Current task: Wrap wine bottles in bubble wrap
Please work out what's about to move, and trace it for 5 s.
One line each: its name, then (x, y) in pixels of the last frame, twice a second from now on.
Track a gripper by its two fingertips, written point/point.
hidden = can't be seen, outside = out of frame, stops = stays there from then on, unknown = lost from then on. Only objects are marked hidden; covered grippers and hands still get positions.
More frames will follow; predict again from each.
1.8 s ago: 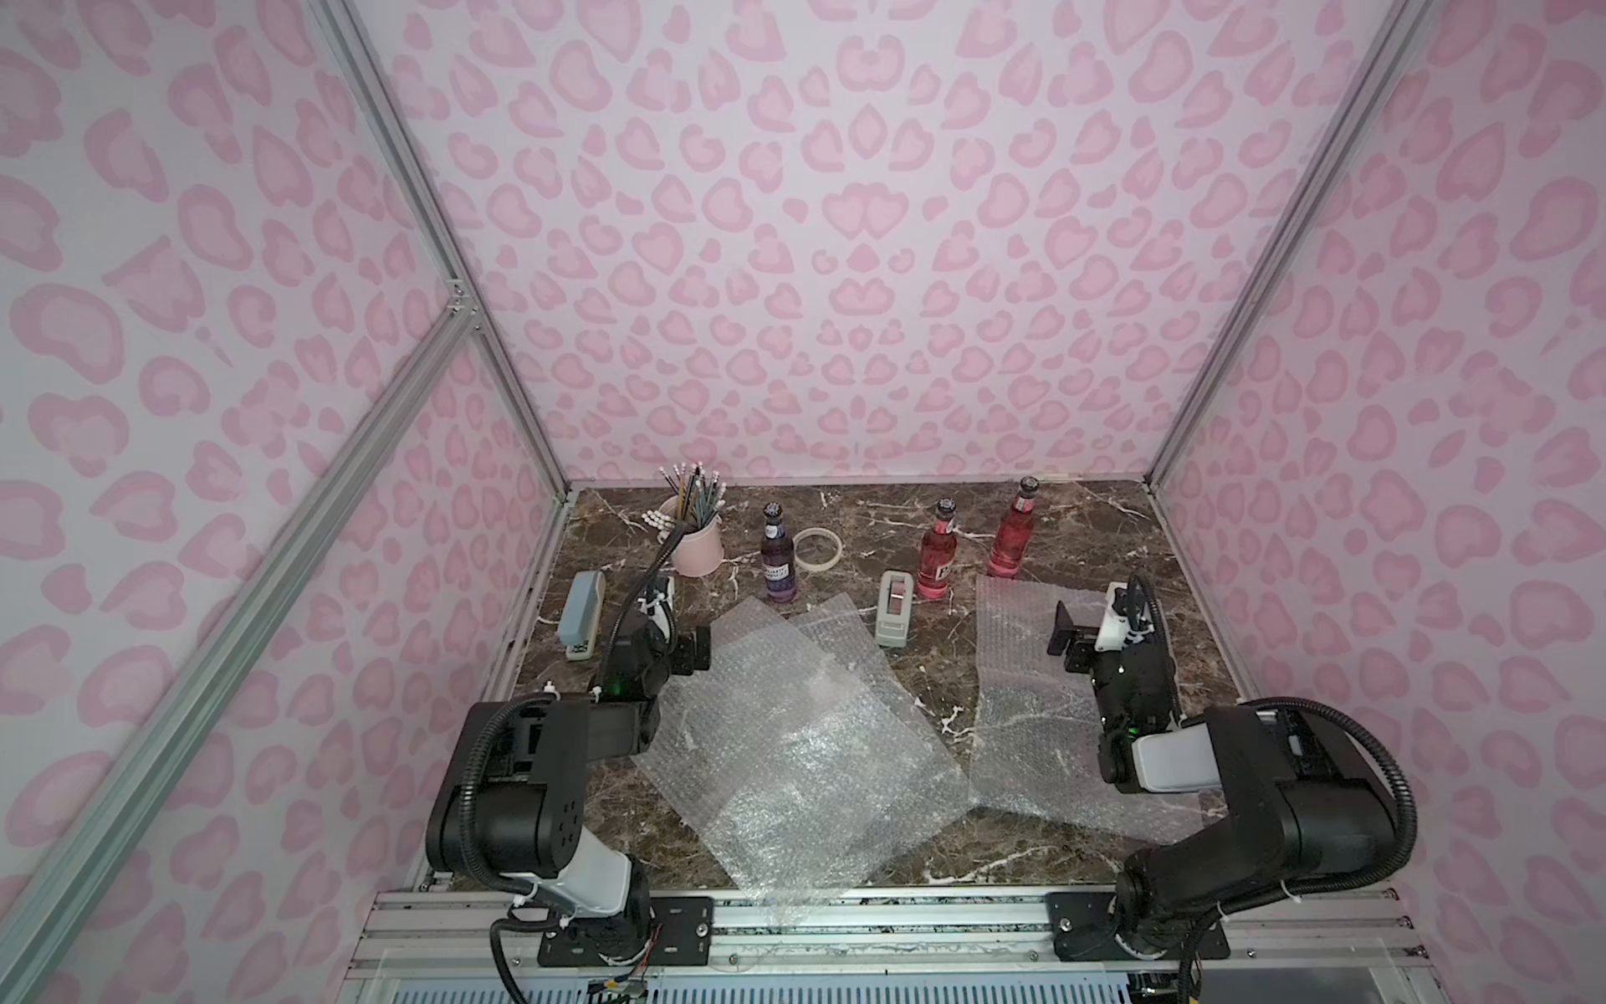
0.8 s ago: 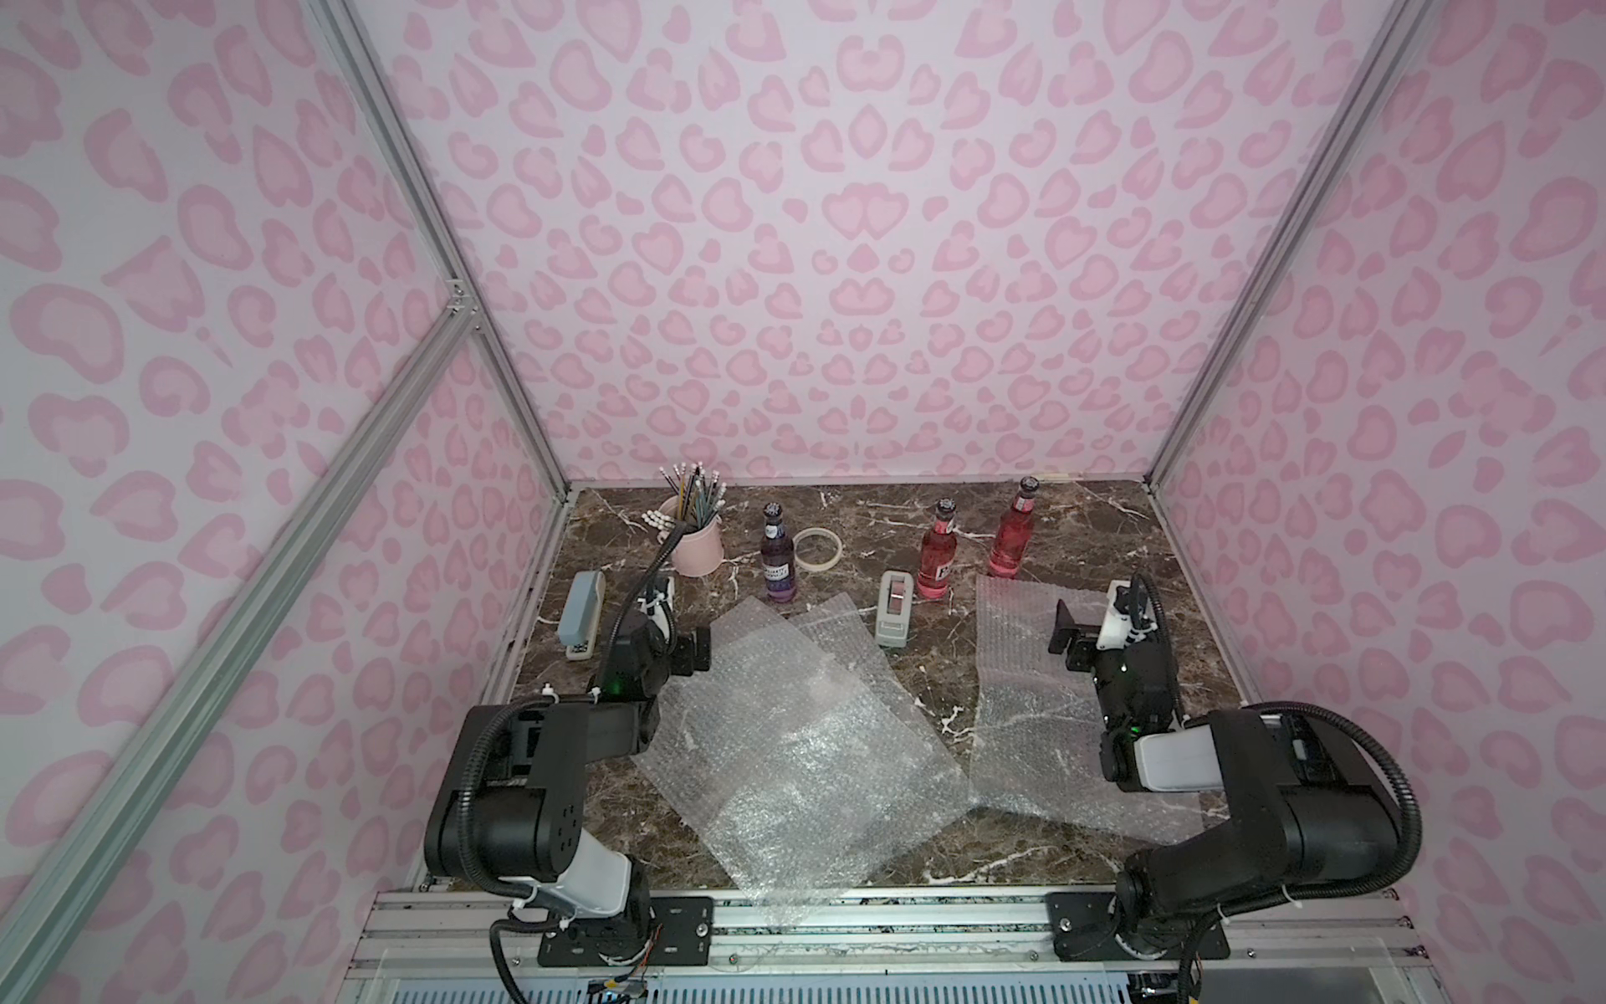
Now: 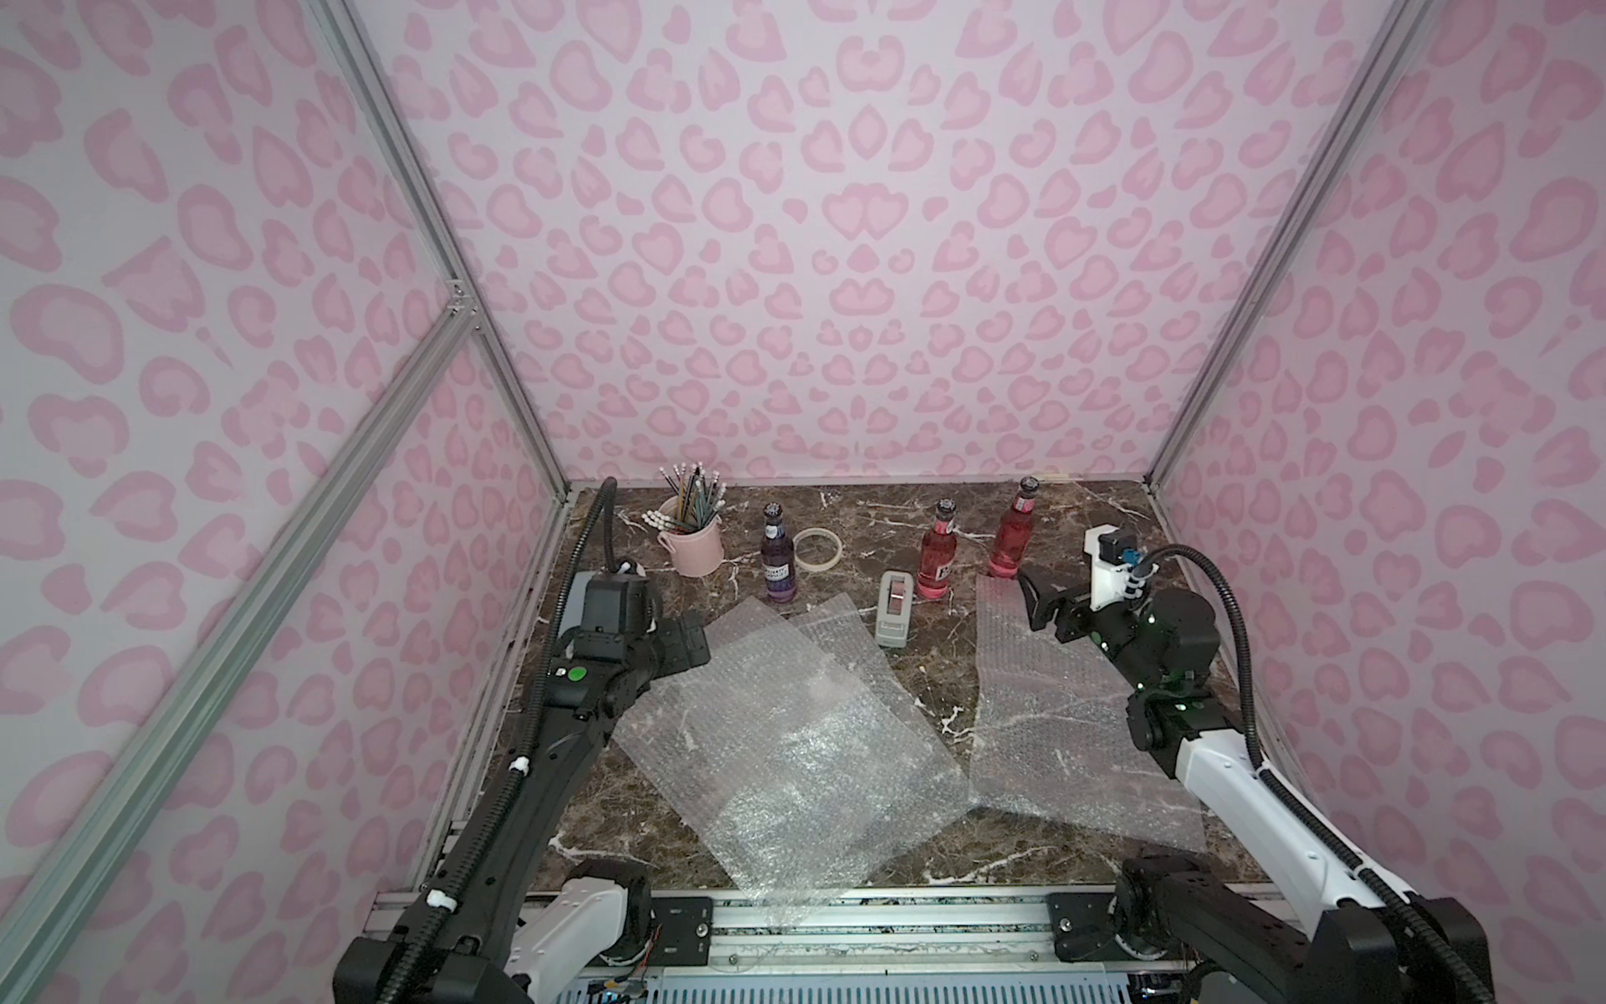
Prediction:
robot's left gripper: (633, 641)/(698, 624) (611, 757)/(676, 721) (635, 778)/(681, 747) (661, 757)/(670, 752) (668, 702)/(670, 701) (732, 693)/(734, 694) (739, 701)/(741, 702) (716, 684)/(746, 686) (711, 649)/(769, 657) (754, 645)/(800, 656) (758, 644)/(803, 656)
robot's right gripper: (1022, 567)/(1084, 549) (990, 603)/(1045, 578) (927, 640)/(972, 603) (917, 652)/(959, 612) (922, 650)/(964, 609) (917, 664)/(955, 625) (874, 703)/(905, 675) (886, 669)/(924, 639) (925, 572)/(972, 547) (921, 534)/(956, 515) (924, 520)/(939, 511)

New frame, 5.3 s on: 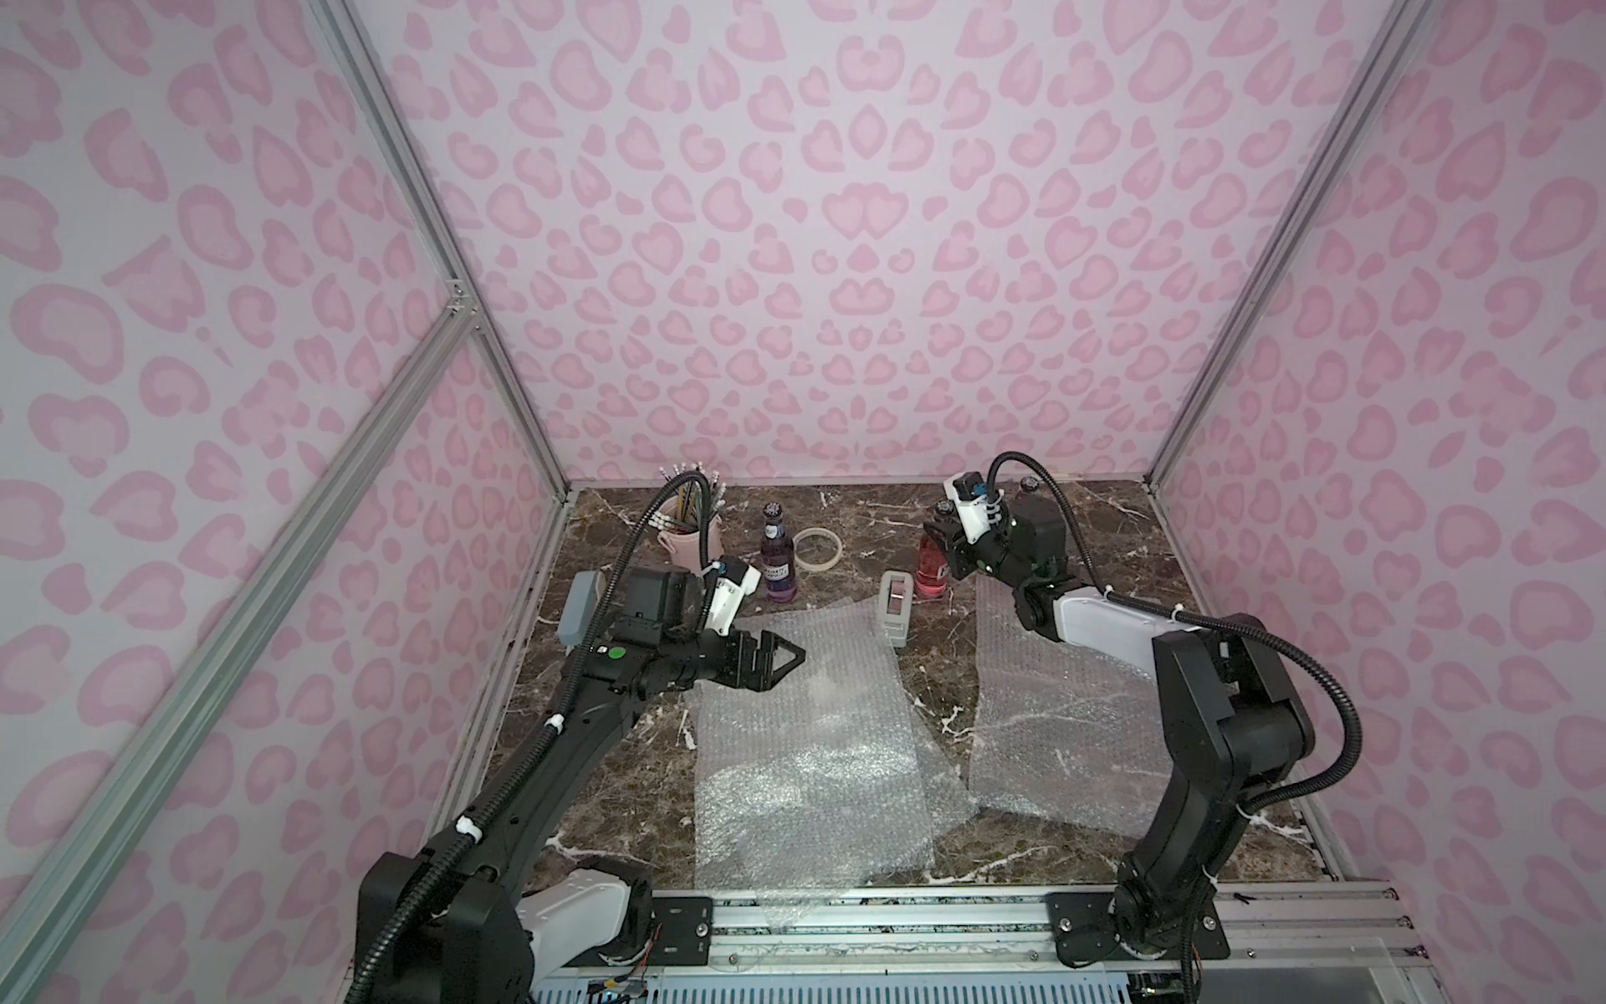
red glass bottle: (934, 552) (939, 570) (906, 713) (872, 723) (830, 747) (798, 766) stops
robot's left gripper: (758, 645)/(803, 655) (749, 647)/(797, 650) (746, 657)/(794, 653) (742, 657)/(791, 652) (684, 667)/(742, 650) (647, 701)/(710, 675) (669, 713)/(728, 684) (702, 707)/(757, 679) stops
robot's right gripper: (926, 521)/(939, 512) (933, 537)/(947, 523) (894, 684)/(903, 665) (856, 698)/(865, 679) (758, 742)/(763, 719) (733, 771)/(736, 750) (777, 780)/(782, 739) (815, 877)/(811, 832) (814, 899)/(809, 849) (809, 865)/(808, 850) (808, 850)/(808, 842)

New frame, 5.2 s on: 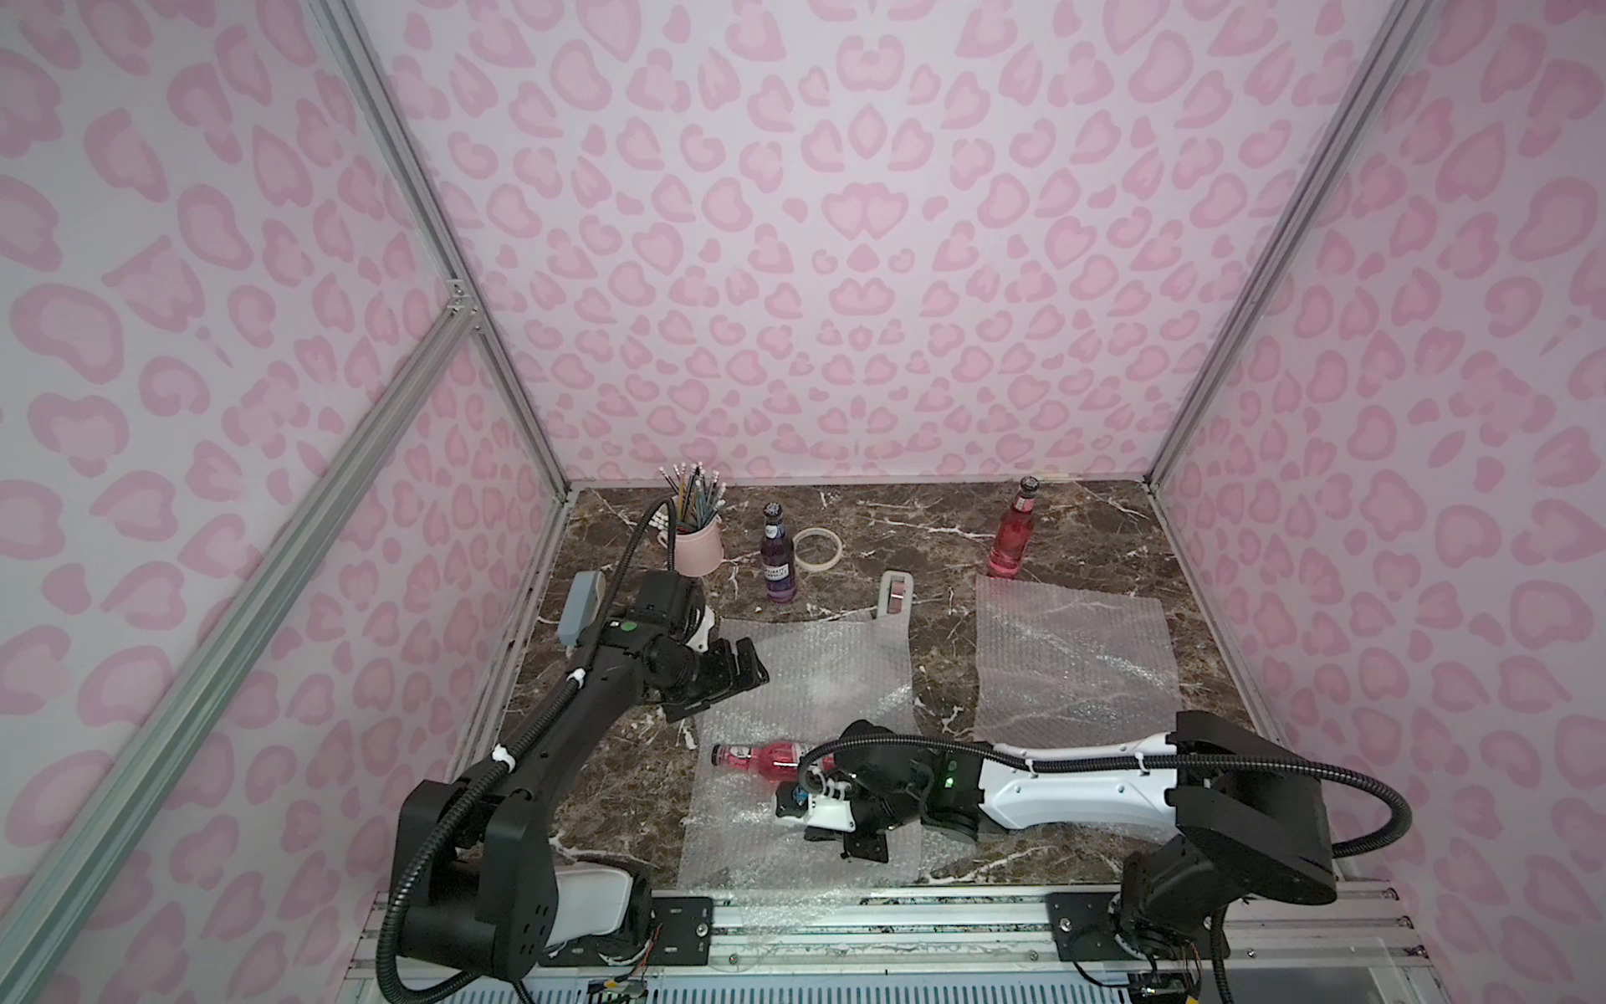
clear bubble wrap sheet: (806, 753) (808, 739) (811, 723) (811, 721) stops
robot's left gripper: (711, 703)/(766, 679) (705, 689)/(762, 667) (657, 729)/(723, 707) (674, 783)/(730, 739) (715, 757)/(725, 744) (716, 736)/(720, 731) (681, 804)/(726, 753) (716, 771)/(726, 753) (713, 751)/(714, 750) (703, 744)/(704, 743) (703, 740)/(703, 739)
robot's right gripper: (807, 838)/(807, 836) (804, 773)/(805, 771) (808, 746)/(808, 744) (805, 737)/(805, 735) (805, 737)/(806, 735) (812, 733)/(812, 732) (818, 735)/(818, 733) (817, 734)/(817, 732) (819, 731)/(824, 706) (864, 757)/(870, 710) (811, 778)/(815, 728)

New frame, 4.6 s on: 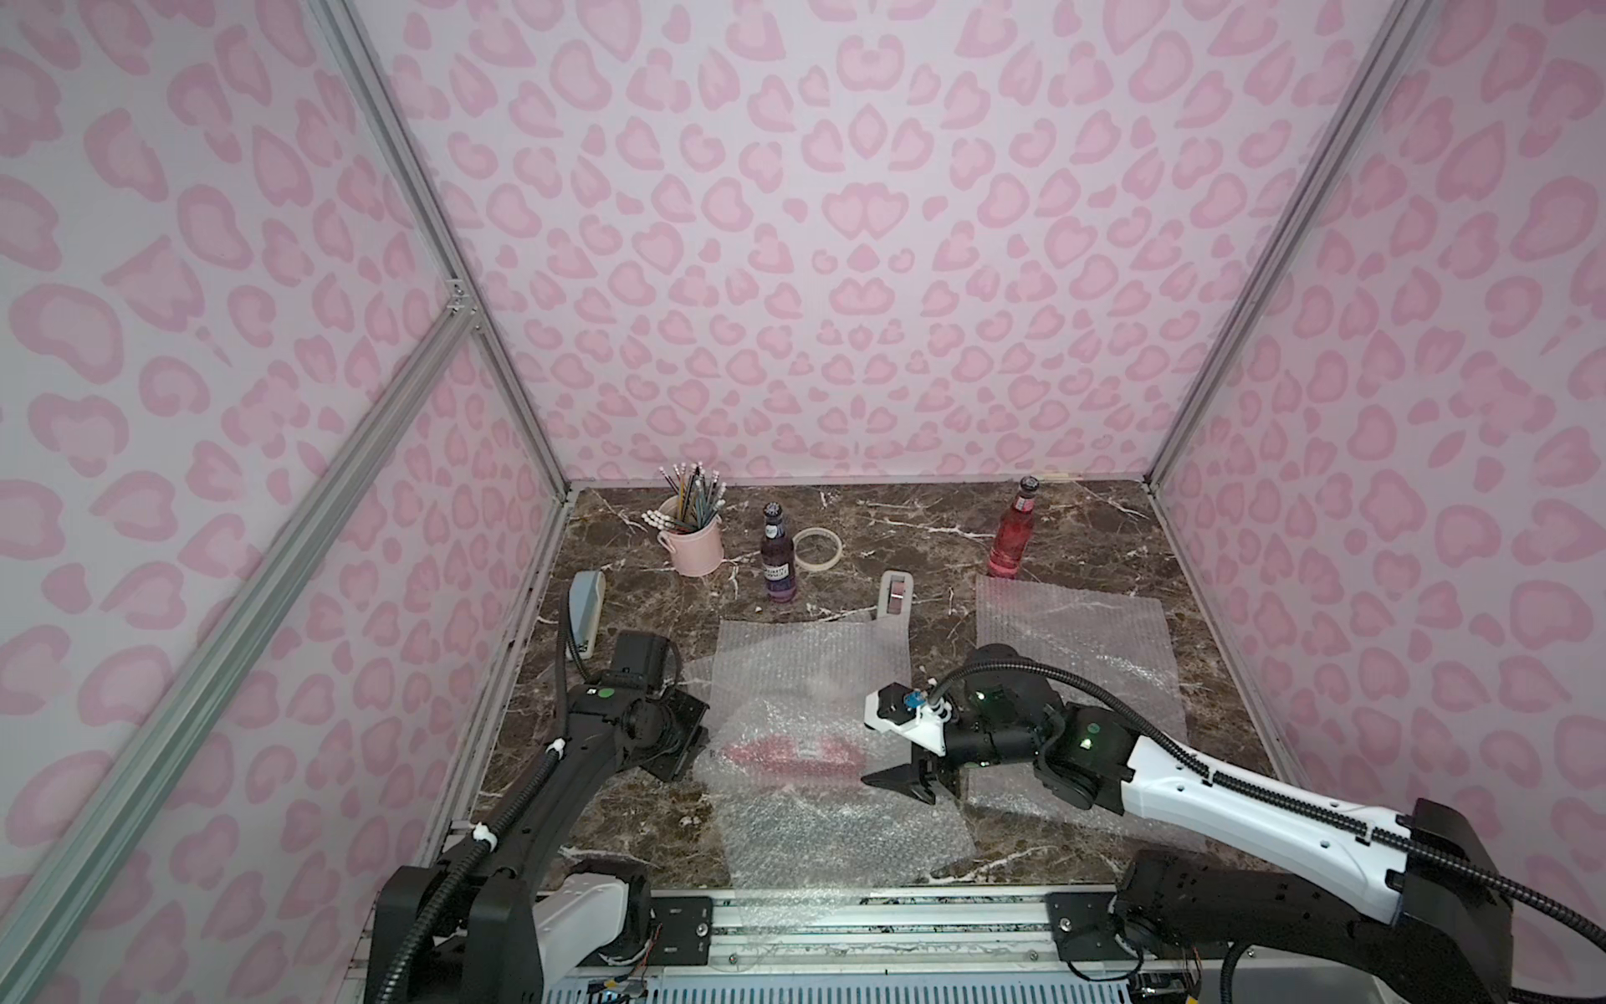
robot's left gripper: (704, 742)/(705, 741) (701, 739)/(702, 738) (662, 727)/(699, 682) (706, 671)/(750, 689) (741, 734)/(760, 795) (789, 740)/(782, 803) (808, 724)/(802, 777) (809, 732)/(804, 768) (819, 731)/(815, 770) (801, 740)/(801, 778) (798, 742)/(803, 775)
robot's right gripper: (863, 774)/(867, 723) (810, 778)/(813, 729) (815, 787)/(818, 741) (813, 777)/(815, 749) (825, 770)/(829, 747) (821, 770)/(825, 753) (821, 772)/(825, 757) (824, 772)/(828, 757) (837, 758)/(849, 726) (858, 743)/(870, 714) (893, 752)/(912, 692)

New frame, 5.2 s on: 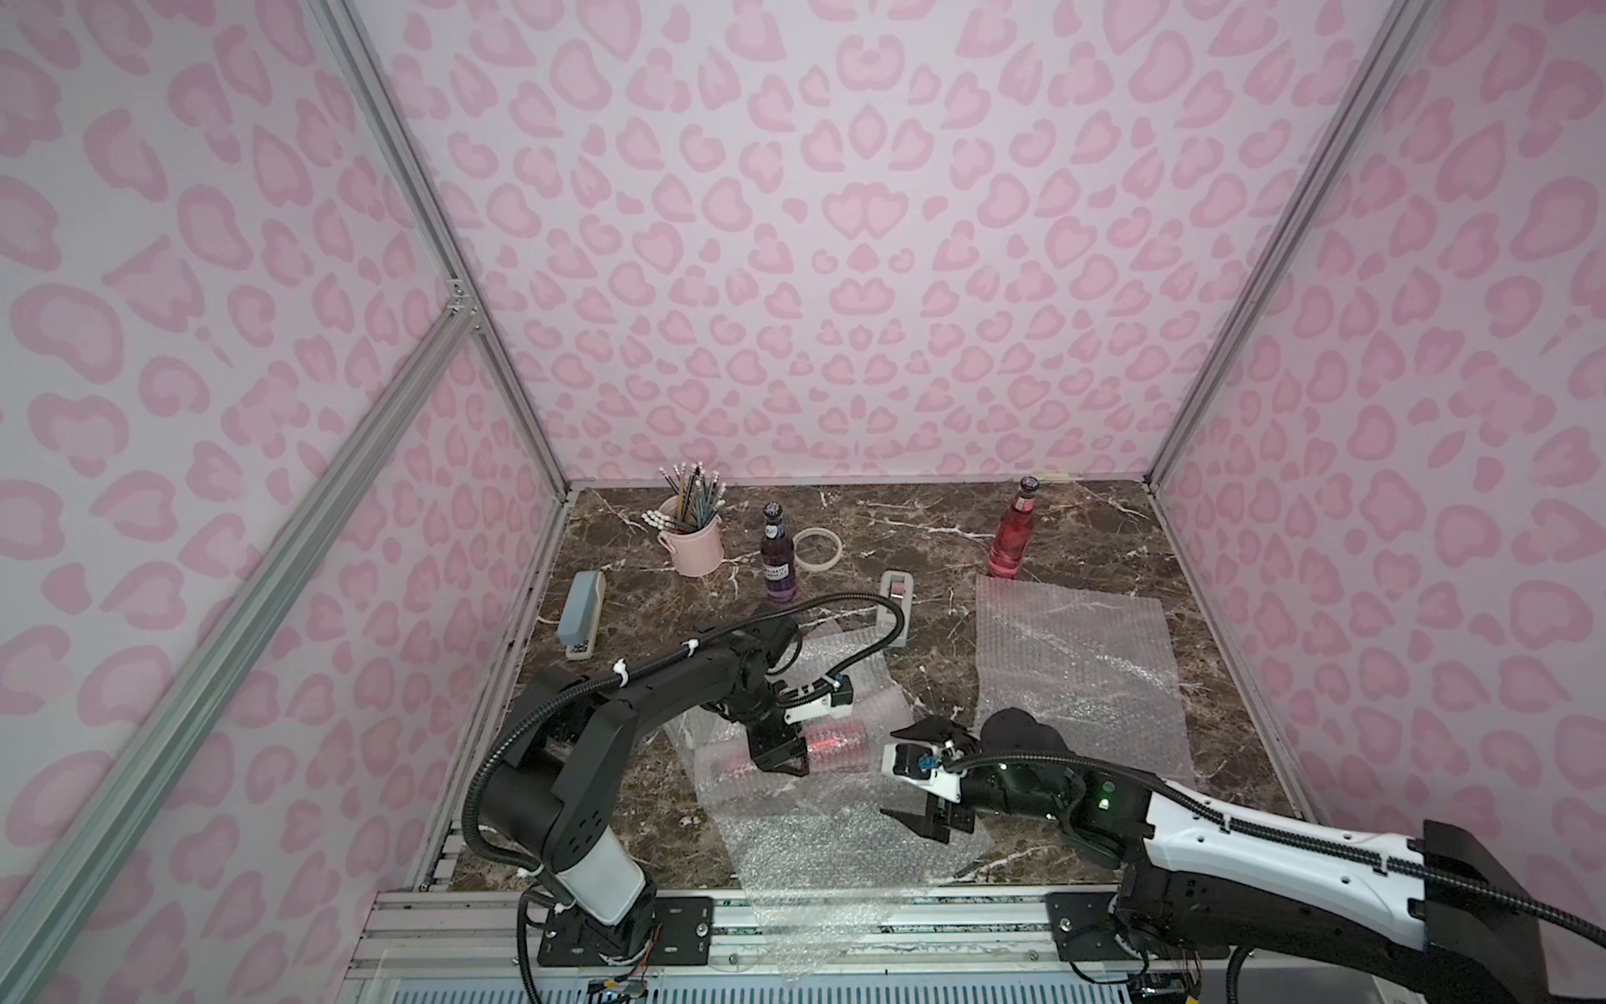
red glass bottle: (793, 756) (794, 756) (795, 754) (793, 748) (785, 750) (762, 750) (759, 750) (760, 751) (770, 756) (780, 761) (790, 763)
clear bubble wrap sheet: (831, 793) (831, 795) (830, 796) (828, 799) (823, 806) (807, 819) (808, 823) (811, 827) (813, 834) stops
robot's left gripper: (798, 742)/(805, 773) (801, 747)/(809, 775) (800, 748)/(809, 776) (794, 739)/(803, 768) (782, 730)/(795, 774) (746, 709)/(767, 767) (718, 699)/(750, 754) (715, 714)/(743, 779) (730, 743)/(736, 820) (774, 746)/(763, 814) (782, 744)/(773, 789)
robot's right gripper: (883, 805)/(894, 733) (842, 787)/(844, 726) (832, 777)/(828, 721) (823, 755)/(819, 725) (819, 768)/(816, 734) (803, 774)/(800, 738) (811, 777)/(809, 737) (807, 773)/(806, 736) (812, 787)/(818, 757) (812, 797)/(819, 775) (814, 797)/(819, 780)

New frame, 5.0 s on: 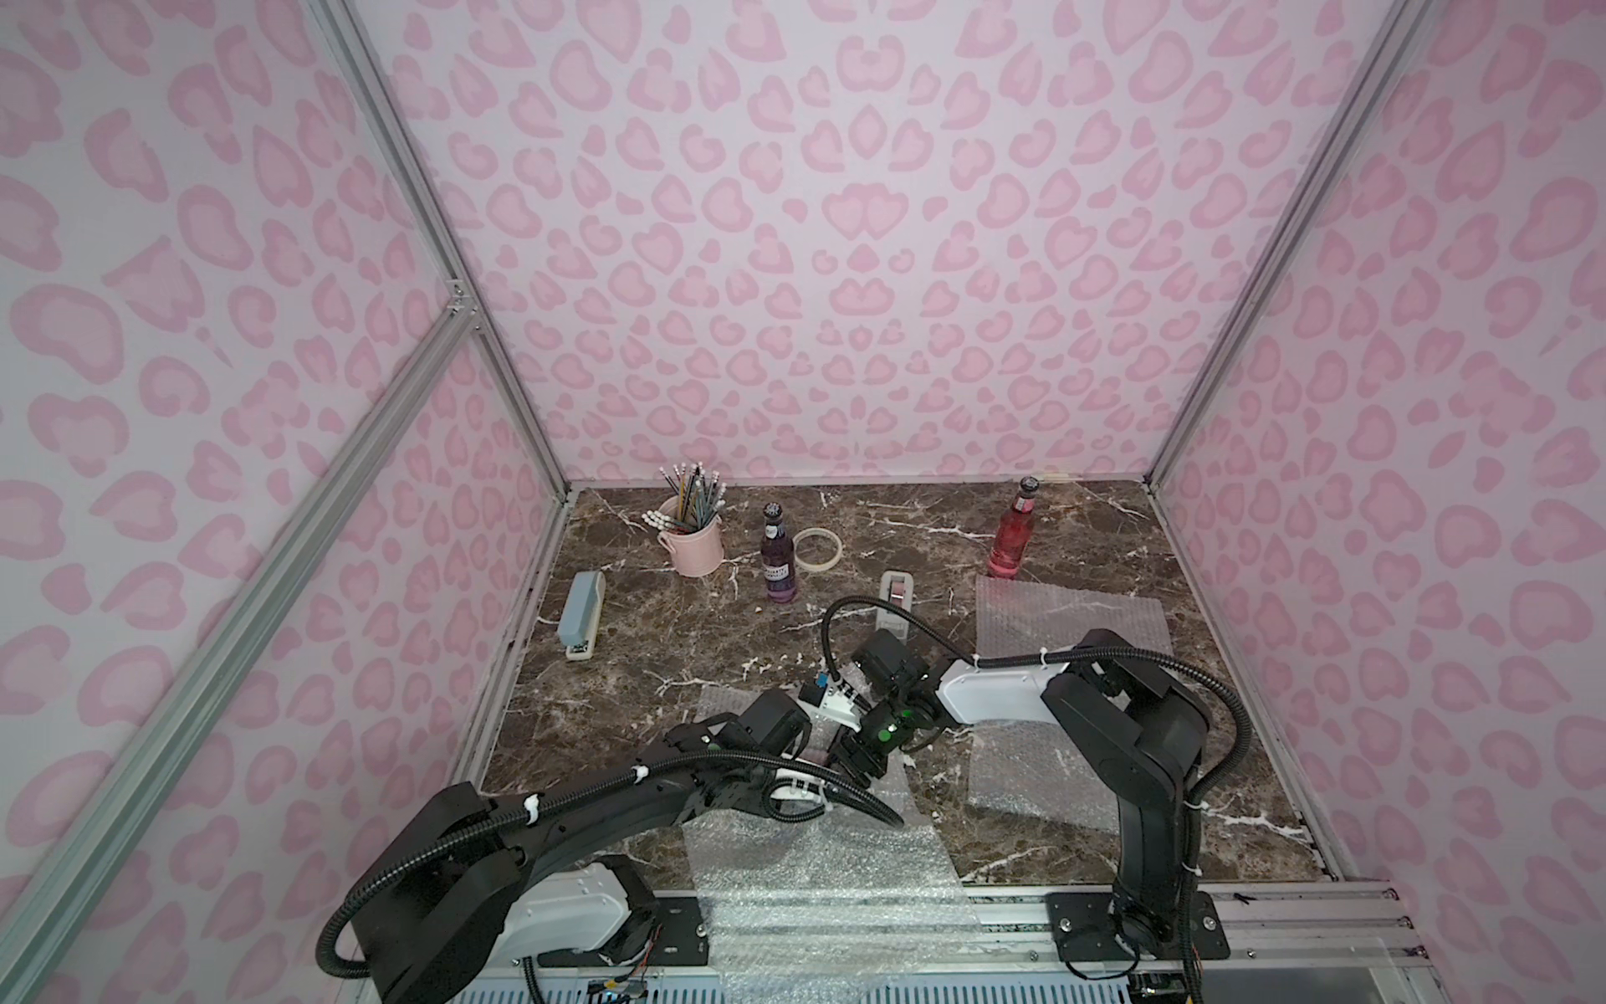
red glass bottle: (790, 763) (795, 771) (781, 765) (782, 764) (789, 766) (781, 764) (771, 761) (762, 759) (755, 758) stops
clear bubble wrap sheet: (798, 748) (803, 753) (790, 748) (788, 749) (789, 754) (781, 754) (774, 752) (768, 751) stops
robot's left gripper: (782, 744)/(773, 789) (791, 755)/(783, 794) (772, 756)/(774, 794) (783, 762)/(790, 793) (785, 772)/(794, 800) (781, 768)/(792, 794) (770, 748)/(787, 789) (740, 732)/(762, 785) (705, 731)/(733, 784) (700, 675)/(740, 725) (689, 658)/(738, 695)
robot's right gripper: (814, 797)/(819, 780) (823, 782)/(838, 748) (877, 770)/(891, 722) (863, 826)/(868, 763) (829, 791)/(829, 736) (816, 777)/(811, 730) (807, 770)/(801, 730) (800, 776)/(796, 736) (803, 777)/(799, 736) (796, 784)/(792, 741) (792, 799)/(790, 743)

